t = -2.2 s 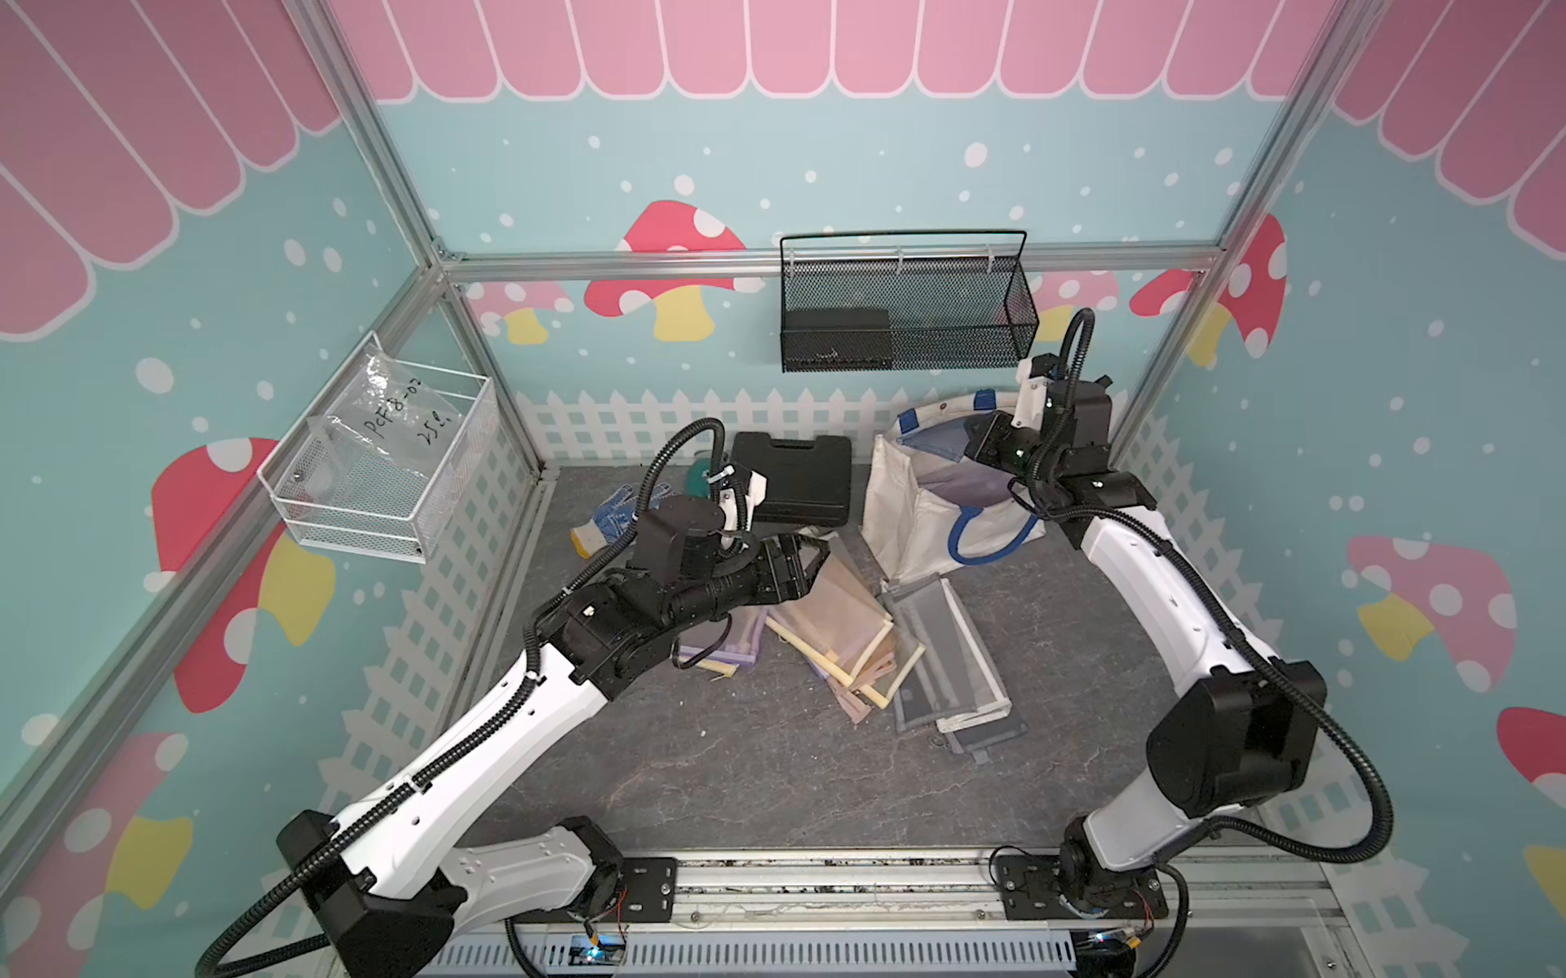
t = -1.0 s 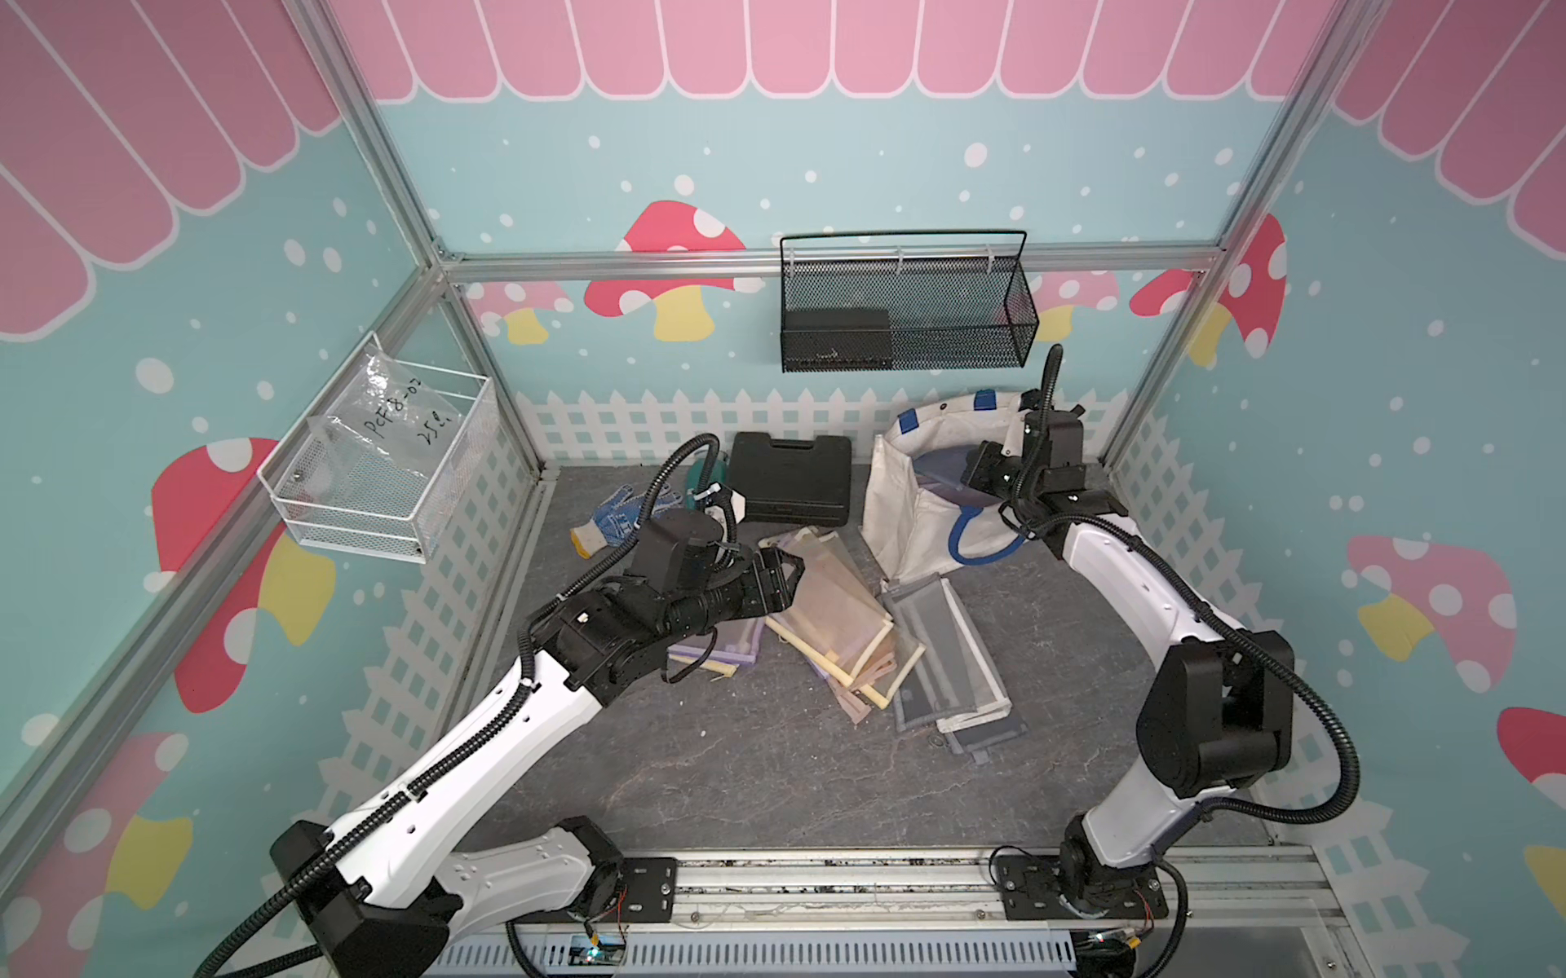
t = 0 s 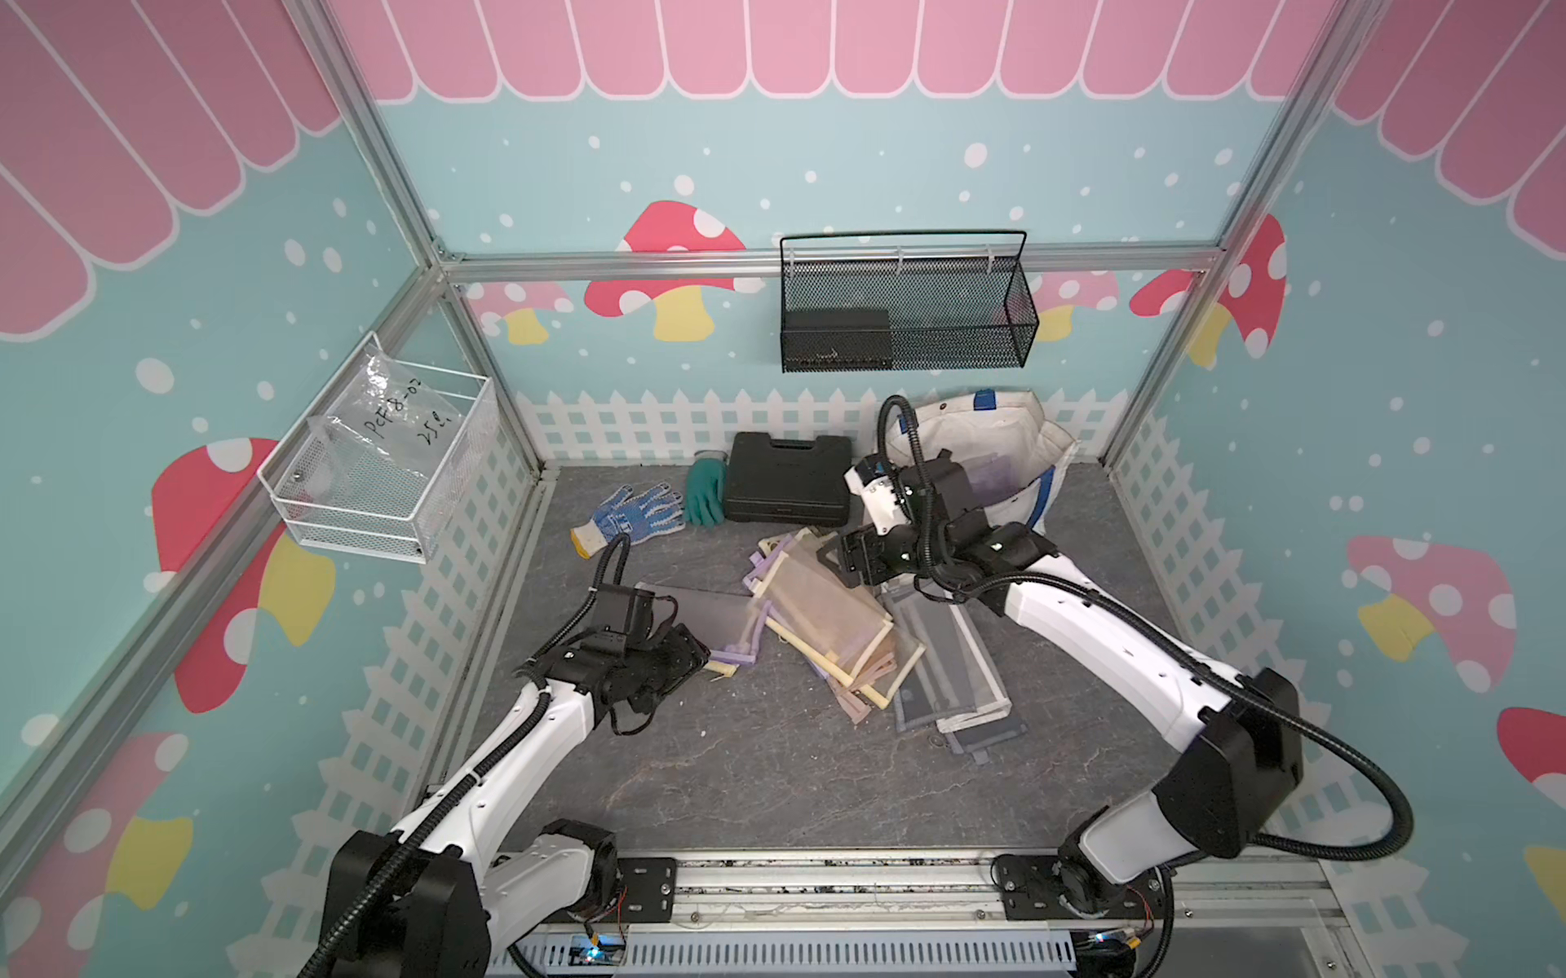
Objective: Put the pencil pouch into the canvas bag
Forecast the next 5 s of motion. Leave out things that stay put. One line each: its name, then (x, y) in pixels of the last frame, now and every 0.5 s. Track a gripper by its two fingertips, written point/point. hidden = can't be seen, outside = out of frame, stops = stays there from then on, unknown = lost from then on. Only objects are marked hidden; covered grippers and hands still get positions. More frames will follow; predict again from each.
yellow-edged mesh pouch: (822, 619) (823, 621) (826, 628) (829, 643) (821, 661) stops
robot's left gripper: (675, 680)/(707, 652) (681, 655)/(701, 628) (687, 654)/(703, 627) (694, 650)/(703, 633) (690, 641)/(694, 635) (673, 673)/(687, 656) (682, 673)/(694, 658) (680, 656)/(693, 641) (683, 665)/(695, 650) (687, 662)/(698, 647) (686, 674)/(697, 659)
robot's right gripper: (818, 555)/(858, 540) (713, 565)/(745, 553) (707, 592)/(735, 584) (726, 622)/(737, 619) (731, 612)/(735, 610) (723, 611)/(738, 606) (729, 627)/(740, 624) stops

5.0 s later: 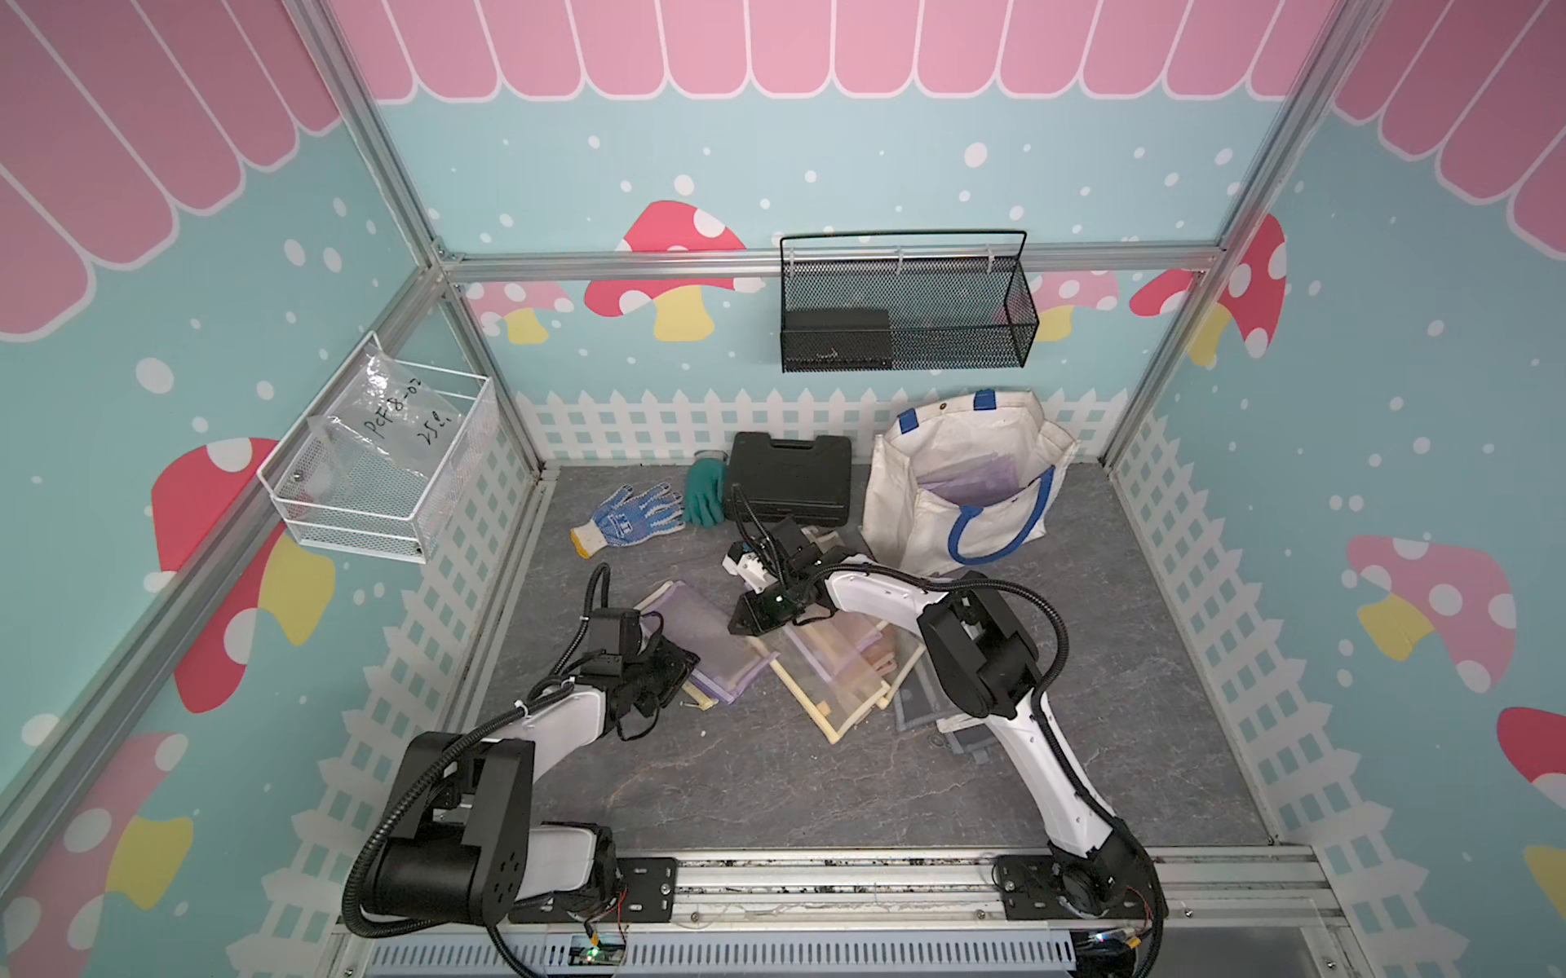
purple mesh pouch: (700, 641) (698, 633) (696, 626) (720, 611) (775, 609) (785, 592) (799, 591) (805, 571) (859, 519) (944, 440) (981, 443)
robot's left gripper: (686, 674)/(697, 659) (690, 670)/(699, 658) (683, 656)/(683, 656) (698, 615)/(698, 615) (755, 610)/(755, 610) (756, 596)/(756, 596) (772, 604)/(772, 604) (765, 591)/(767, 591) (715, 585)/(762, 568) (709, 605)/(762, 587) (701, 605)/(754, 588)
robot's right gripper: (731, 631)/(737, 628) (725, 635)/(731, 632) (719, 640)/(733, 635) (740, 555)/(769, 547) (761, 596)/(785, 598) (797, 571)/(822, 578) (798, 570)/(806, 575) (801, 554)/(801, 554) (849, 507)/(850, 507) (930, 398)/(931, 398) (984, 420)/(984, 421)

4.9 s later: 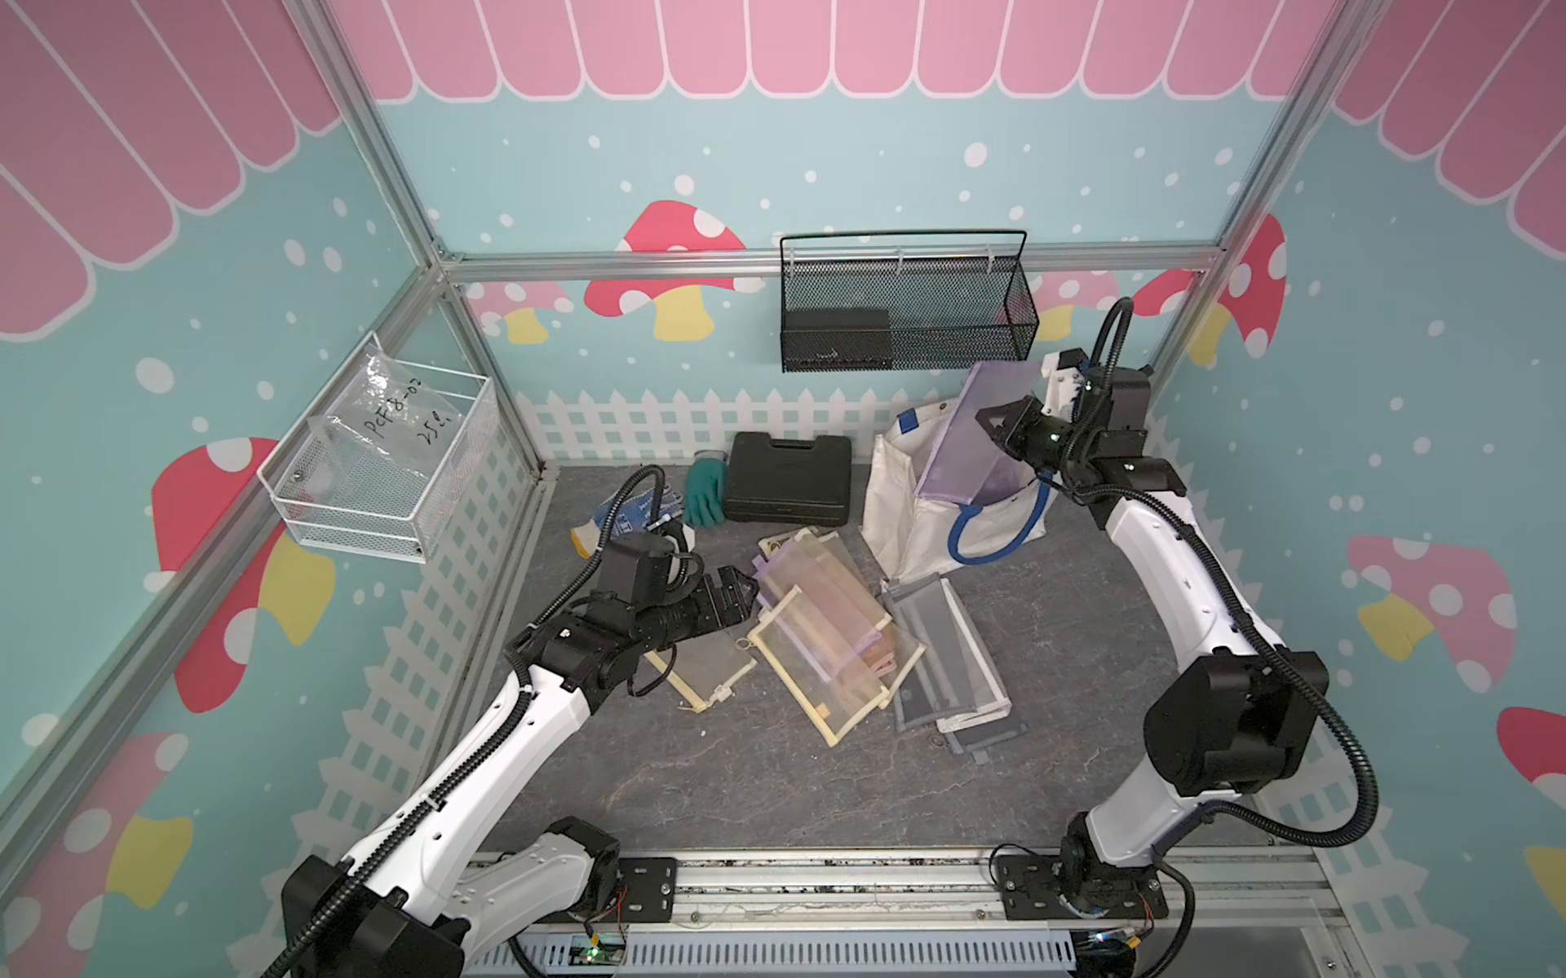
purple mesh pouch: (984, 435) (973, 467) (969, 477) (971, 479) (971, 479) (971, 479) (971, 479) (971, 479) (971, 479) (971, 479) hidden
yellow-edged mesh pouch: (692, 645) (692, 645) (692, 645) (692, 645) (692, 645) (692, 645) (692, 645) (694, 635) (697, 617) (710, 533) (841, 496)
robot's left gripper: (702, 604)/(756, 586) (698, 608)/(752, 590) (694, 612)/(749, 593) (687, 629)/(743, 610) (667, 675)/(720, 647) (661, 702)/(710, 670) (655, 710)/(693, 675) (684, 670)/(702, 647) (690, 661)/(692, 659) (666, 646)/(695, 621) (714, 637)/(762, 624)
robot's right gripper: (979, 415)/(980, 416) (997, 430)/(998, 431) (981, 435)/(998, 455) (961, 426)/(1002, 441) (791, 484)/(836, 472) (716, 587)/(752, 570) (702, 608)/(729, 597) (697, 630)/(717, 624) (706, 635)/(707, 635) (720, 543)/(721, 543) (829, 523)/(830, 523)

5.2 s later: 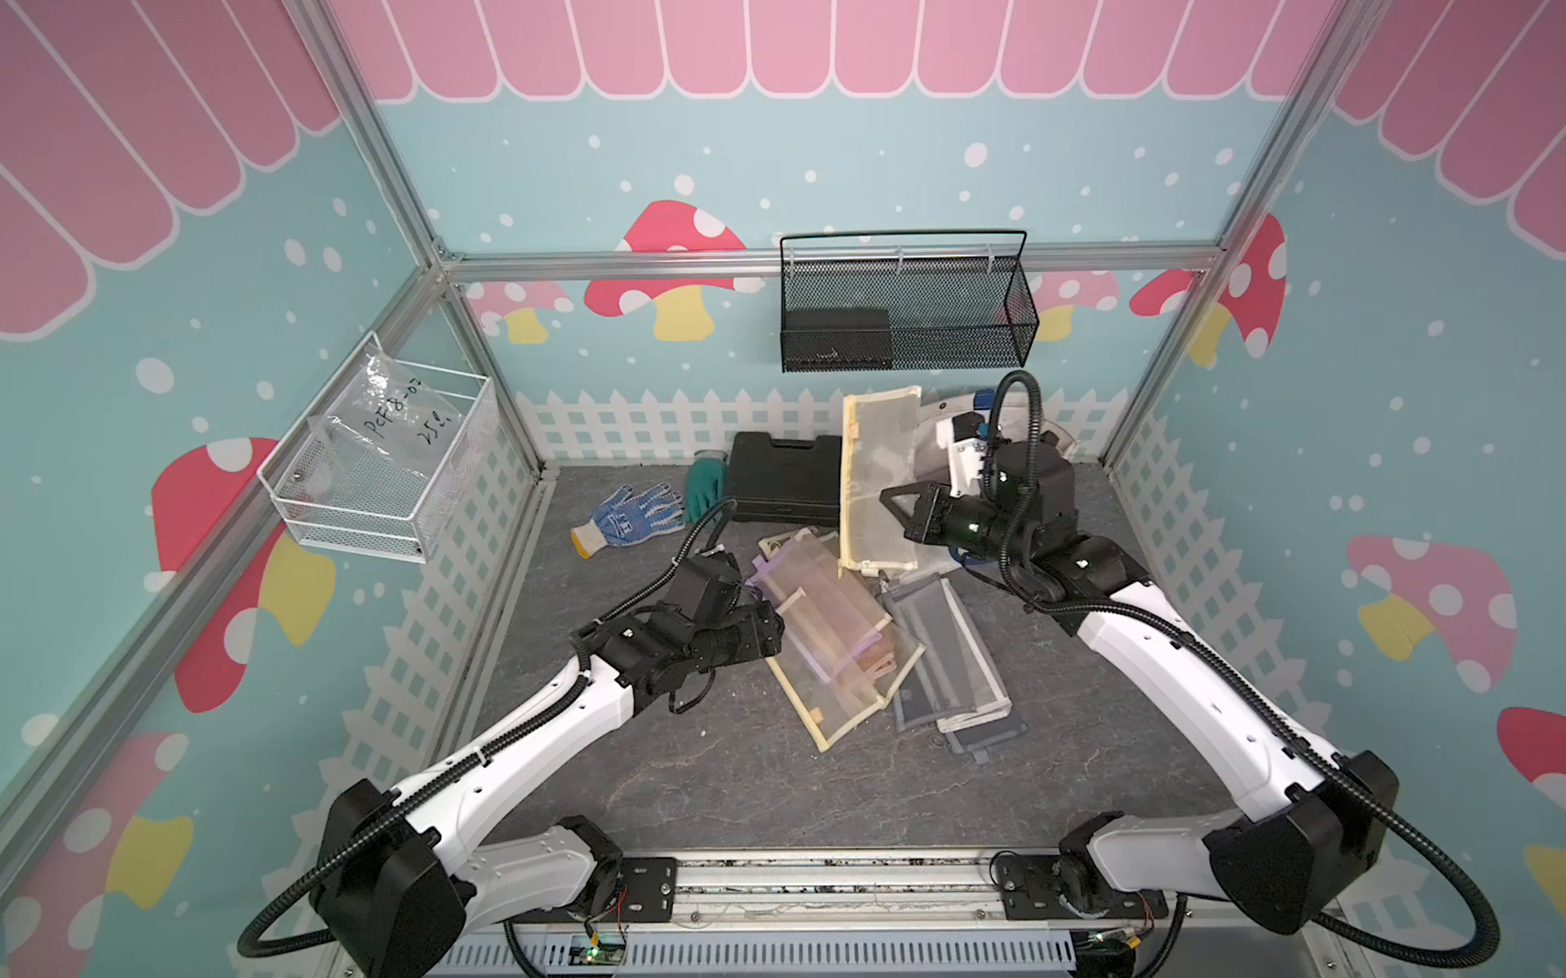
yellow-edged mesh pouch: (893, 482) (1003, 443) (1018, 428) (1003, 441) (988, 454) (976, 465) (976, 465) (976, 465) (976, 465) (976, 465) hidden
yellow-edged mesh pouch: (817, 670) (817, 670) (817, 670) (817, 670) (817, 670) (817, 670) (817, 670) (818, 667) (820, 659) (822, 652) (864, 564)
robot's left gripper: (733, 635)/(782, 625) (793, 638)/(846, 641) (795, 635)/(850, 639) (790, 630)/(846, 633) (788, 627)/(843, 631) (738, 649)/(789, 639) (736, 698)/(780, 679) (755, 700)/(791, 678) (784, 676)/(805, 661) (786, 671)/(803, 660) (745, 660)/(788, 642)
robot's right gripper: (884, 494)/(885, 494) (995, 451)/(996, 451) (1011, 430)/(1011, 430) (988, 442)/(989, 442) (974, 435)/(996, 458) (937, 448)/(975, 456) (829, 627)/(860, 614) (813, 637)/(839, 627) (809, 647)/(824, 641) (812, 641)/(813, 640) (832, 557)/(833, 557)

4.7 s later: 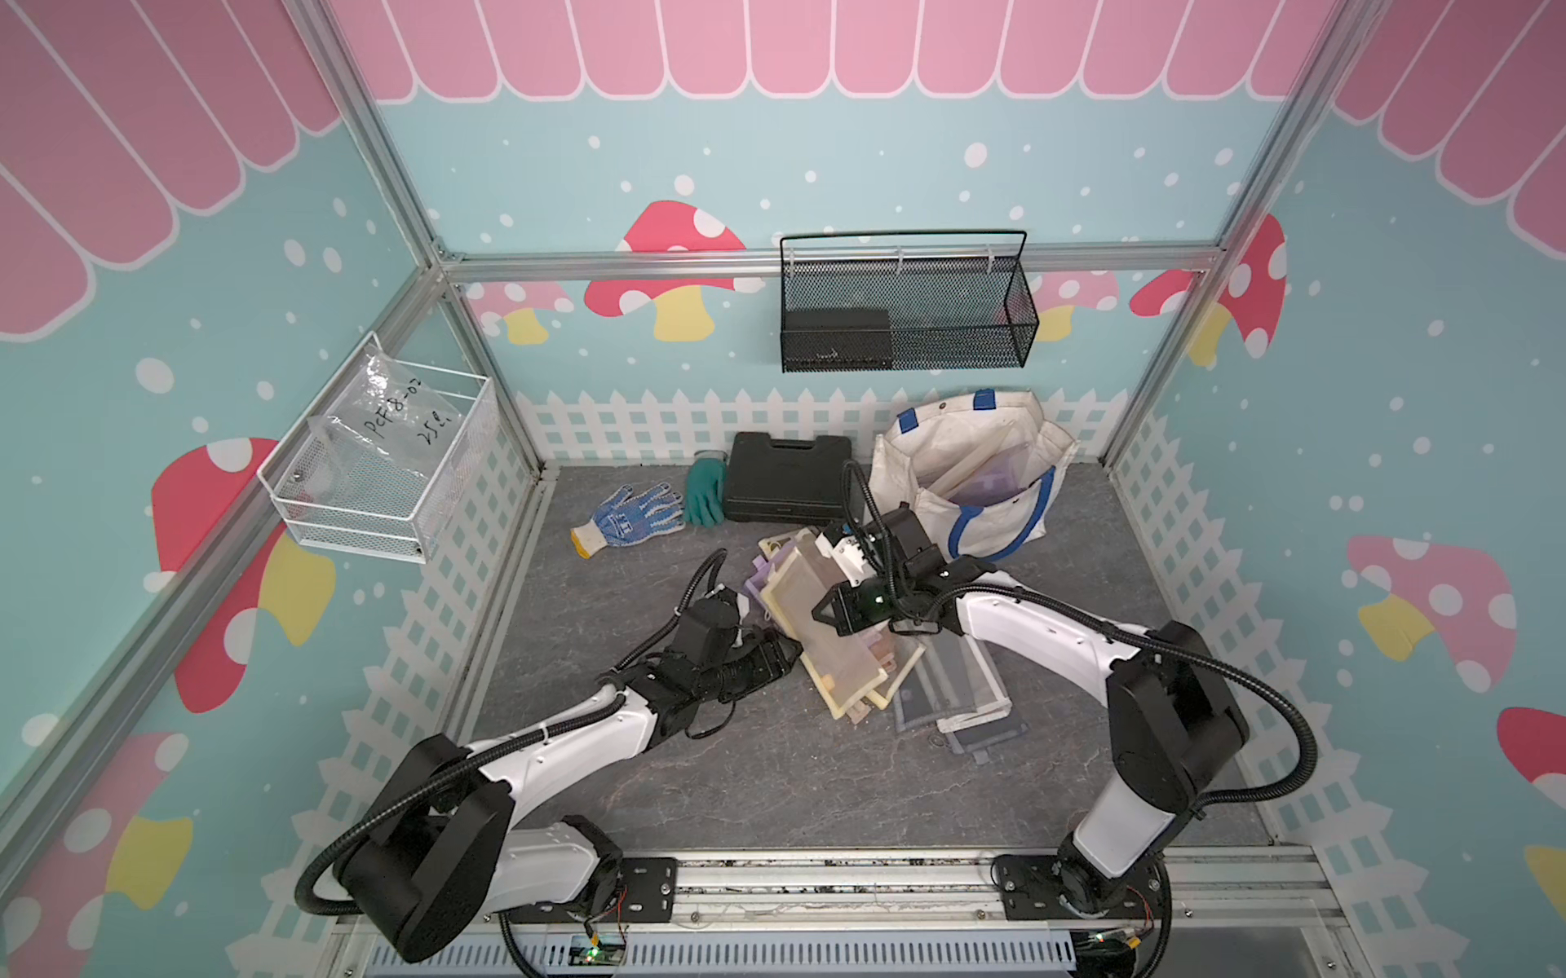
yellow-edged mesh pouch: (822, 633) (900, 504) (979, 463) (1021, 456) (1010, 456) (995, 455) (983, 457) stops
robot's left gripper: (771, 665)/(801, 648) (734, 652)/(781, 637) (742, 643)/(793, 636) (747, 641)/(800, 636) (745, 641)/(798, 637) (743, 641)/(796, 636) (740, 639)/(794, 634) (737, 639)/(791, 633) (734, 638)/(788, 632) (739, 646)/(793, 638) (733, 674)/(784, 656)
robot's right gripper: (815, 613)/(816, 612) (881, 491)/(882, 491) (1011, 433)/(1011, 433) (1042, 438)/(1043, 439) (1034, 453)/(1035, 454) (1018, 438)/(1025, 450) (1016, 438)/(1018, 441) (995, 442)/(997, 445) (980, 424)/(1006, 446) (951, 414)/(995, 420) (835, 593)/(870, 579)

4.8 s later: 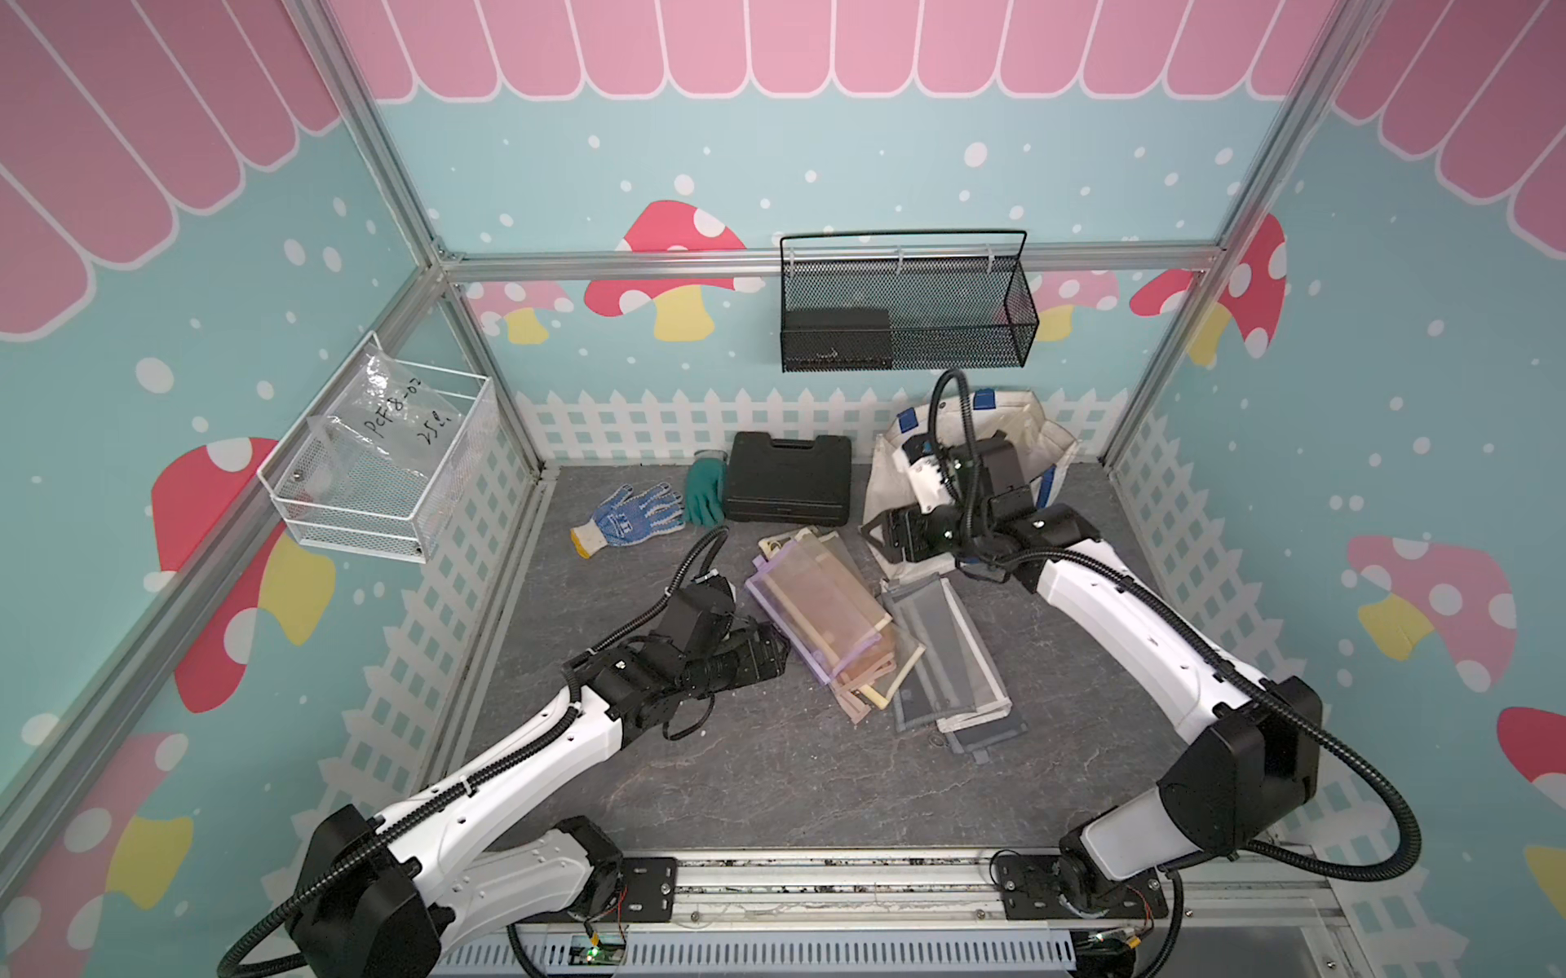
purple mesh pouch: (817, 611) (817, 611) (823, 587) (829, 562) (862, 533) (998, 486) (1027, 457) (1000, 445) (986, 448) (985, 463) (987, 473)
robot's left gripper: (737, 661)/(788, 646) (729, 678)/(778, 659) (735, 677)/(776, 655) (741, 672)/(777, 650) (745, 637)/(790, 623) (807, 611)/(860, 613) (796, 607)/(851, 611) (780, 610)/(835, 612) (764, 619)/(818, 619) (754, 614)/(808, 613) (752, 616)/(806, 616)
robot's right gripper: (862, 535)/(900, 524) (825, 604)/(857, 592) (821, 611)/(838, 604) (826, 612)/(827, 612) (859, 529)/(859, 529) (1025, 454)/(1025, 455) (1022, 444)/(1023, 444) (983, 444)/(984, 444) (971, 451)/(971, 452) (977, 468)/(978, 468) (1002, 459)/(1002, 459)

